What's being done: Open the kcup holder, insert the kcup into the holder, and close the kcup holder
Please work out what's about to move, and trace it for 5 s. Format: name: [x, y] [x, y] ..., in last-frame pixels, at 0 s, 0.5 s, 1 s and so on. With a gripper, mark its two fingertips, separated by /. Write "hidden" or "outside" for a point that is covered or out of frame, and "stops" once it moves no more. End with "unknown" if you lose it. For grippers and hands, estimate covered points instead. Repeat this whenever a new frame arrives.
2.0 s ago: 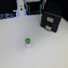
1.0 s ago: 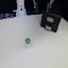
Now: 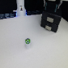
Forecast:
robot gripper: [46, 10]/[55, 12] [47, 14]/[56, 17] [47, 17]/[55, 20] [46, 19]/[54, 22] [46, 20]/[54, 22] [47, 20]/[53, 22] [47, 20]/[53, 22] [47, 20]/[53, 22] [47, 20]/[53, 22] [47, 20]/[53, 22] [46, 20]/[53, 22]

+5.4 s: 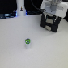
black K-cup holder drawer with silver handle: [51, 18] [51, 20] [50, 21] [50, 24] [49, 26] stops
robot gripper: [46, 21]/[53, 23] [45, 24]/[53, 26] [45, 27]/[52, 29] [43, 30]/[52, 33] [42, 33]/[51, 37] [41, 32]/[52, 38] [38, 30]/[48, 37] [36, 28]/[43, 38] [33, 28]/[36, 39] [30, 31]/[32, 42] [28, 35]/[29, 46]

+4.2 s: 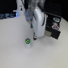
white K-cup with green lid: [28, 43] [28, 43] [28, 43] hidden [30, 44] [28, 44] stops
robot gripper: [32, 28]/[34, 40] [30, 32]/[31, 43] [28, 36]/[28, 47] [27, 39]/[27, 49] [27, 38]/[28, 49] [28, 34]/[29, 44] [29, 31]/[30, 42] [29, 32]/[30, 42] [29, 33]/[31, 43] [29, 36]/[31, 44] [29, 38]/[30, 45]

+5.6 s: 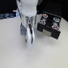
white K-cup with green lid: [28, 44] [32, 38] [38, 27] [45, 18] [50, 16] [51, 16] [50, 18] [50, 20] [49, 22] [49, 22] [49, 23]
robot gripper: [29, 41]/[30, 46] [31, 35]/[33, 41] [37, 23]/[40, 29] [43, 16]/[48, 20] [47, 14]/[52, 17] [48, 14]/[53, 17] [48, 17]/[53, 19] [47, 19]/[52, 21] [47, 20]/[52, 23] [46, 18]/[55, 21] [46, 16]/[56, 19]

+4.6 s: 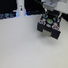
black K-cup holder drawer with silver handle: [49, 26] [49, 26] [49, 26] [49, 26] [49, 26] [50, 26] [50, 24] [50, 22] [51, 19] [51, 18] [51, 17]
robot gripper: [46, 18]/[55, 21] [45, 15]/[57, 18] [42, 18]/[53, 21] [40, 25]/[52, 30] [41, 31]/[53, 36] [42, 33]/[54, 37] [44, 33]/[55, 35] [47, 32]/[56, 32] [51, 29]/[59, 28] [53, 24]/[61, 23] [55, 22]/[62, 21]

